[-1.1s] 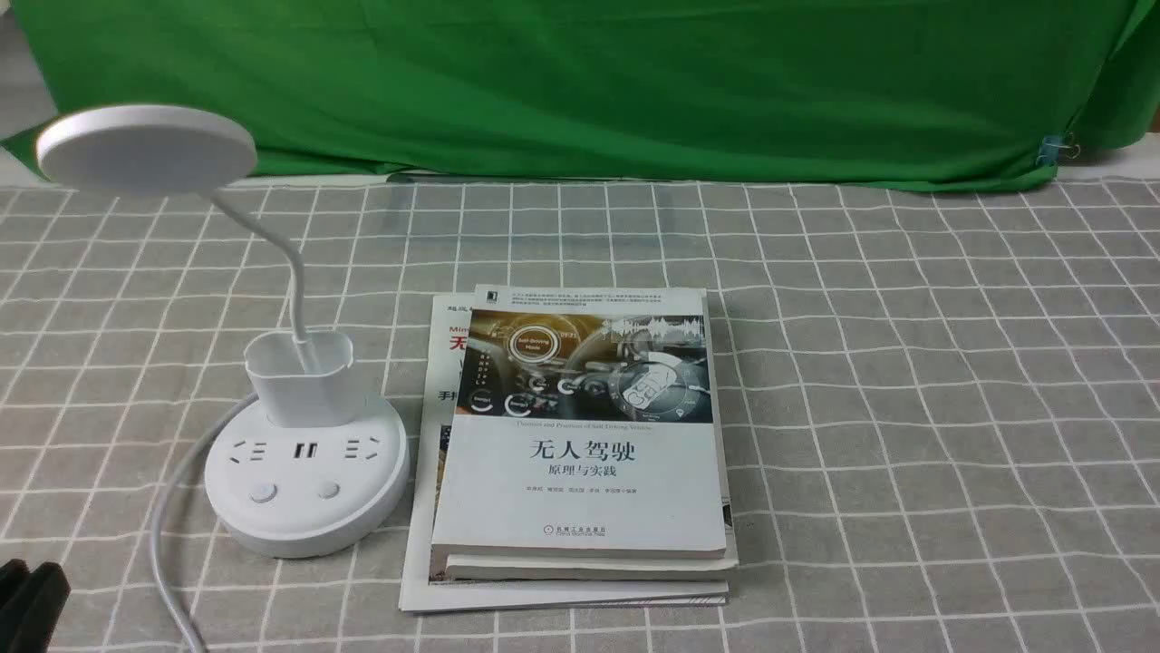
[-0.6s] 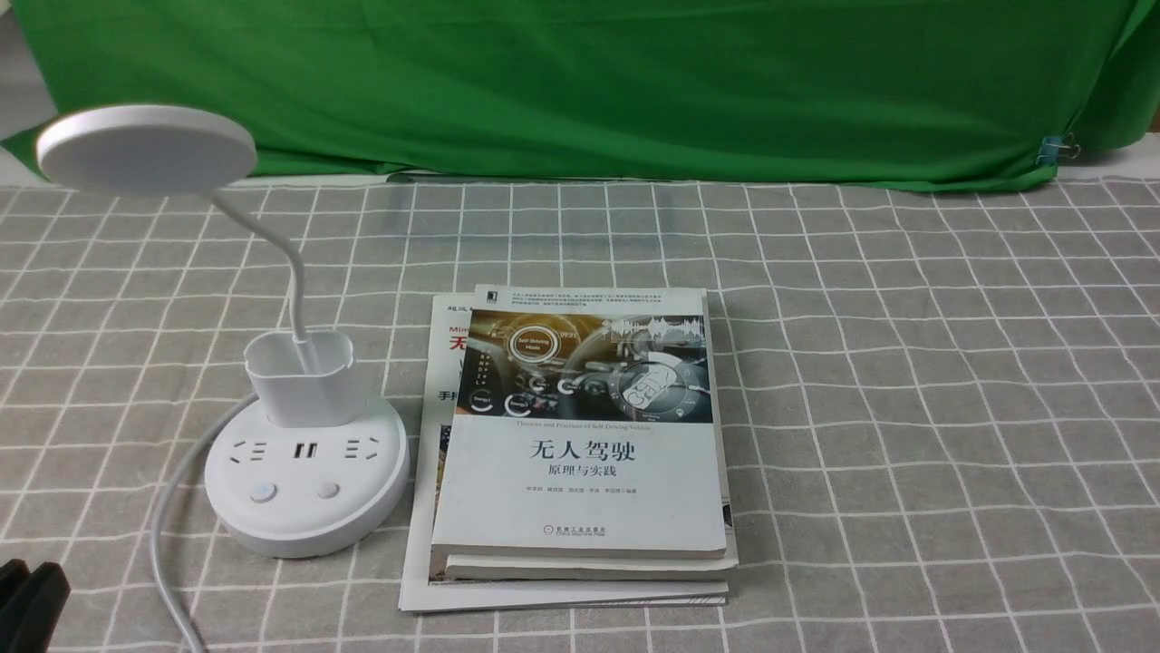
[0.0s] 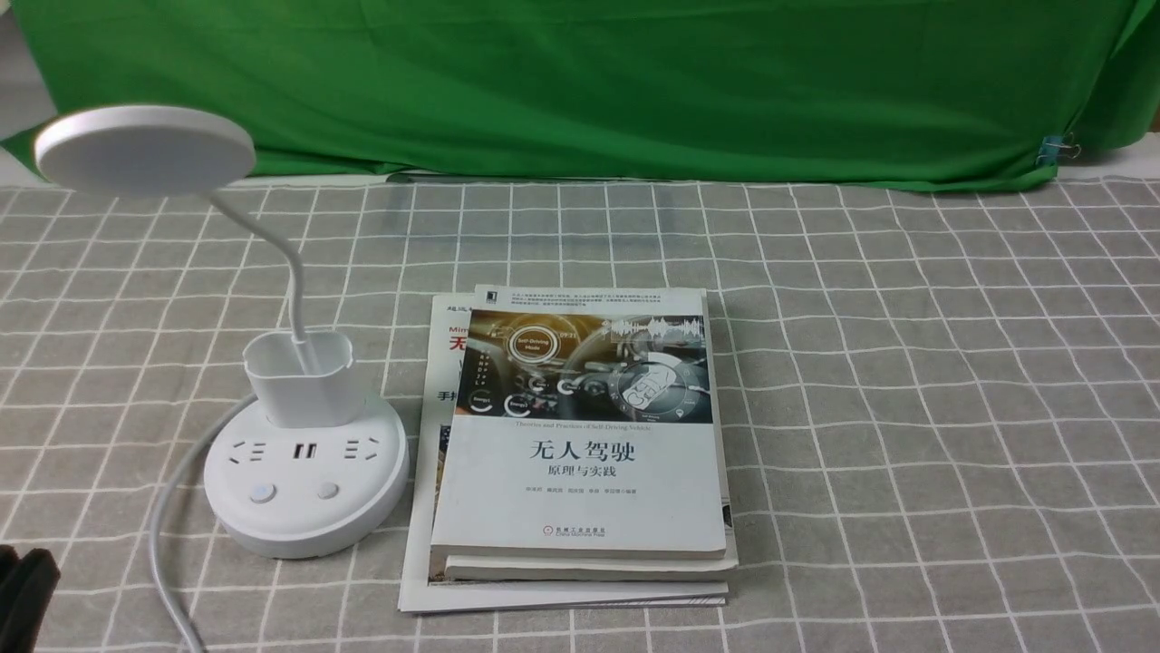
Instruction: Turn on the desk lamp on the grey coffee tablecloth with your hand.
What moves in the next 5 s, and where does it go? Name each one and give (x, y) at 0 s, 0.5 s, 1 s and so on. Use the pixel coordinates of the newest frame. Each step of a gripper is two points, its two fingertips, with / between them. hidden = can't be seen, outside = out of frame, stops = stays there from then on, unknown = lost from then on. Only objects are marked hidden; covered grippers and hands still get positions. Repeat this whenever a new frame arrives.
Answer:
robot's left gripper: (14, 567)/(36, 570) outside outside (123, 474)/(141, 471) (194, 473)/(211, 473) (284, 506)/(286, 506) (311, 481)/(313, 481) (321, 471)/(324, 472) (326, 473)/(328, 473) (328, 481)/(330, 482) (330, 491)/(332, 491)

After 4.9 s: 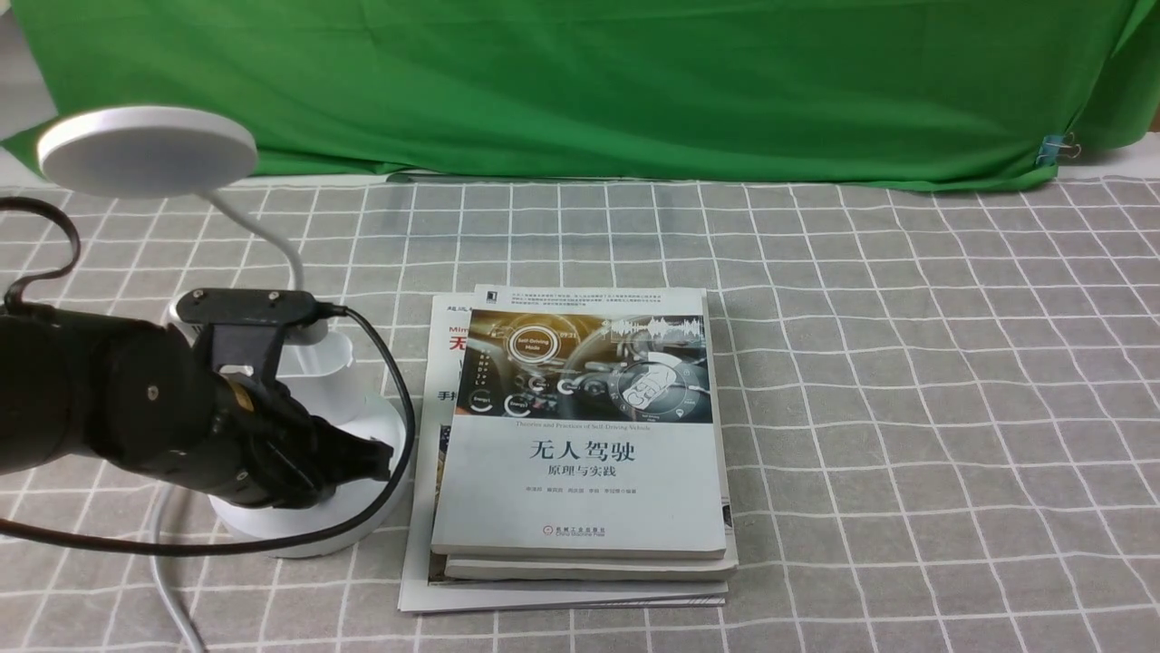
robot's left gripper: (329, 487)/(331, 487) (330, 494)/(333, 494) (354, 483)/(356, 484) (308, 428)/(311, 429) (136, 548)/(140, 550) outside outside (14, 579)/(19, 579) (4, 578)/(9, 578) outside outside

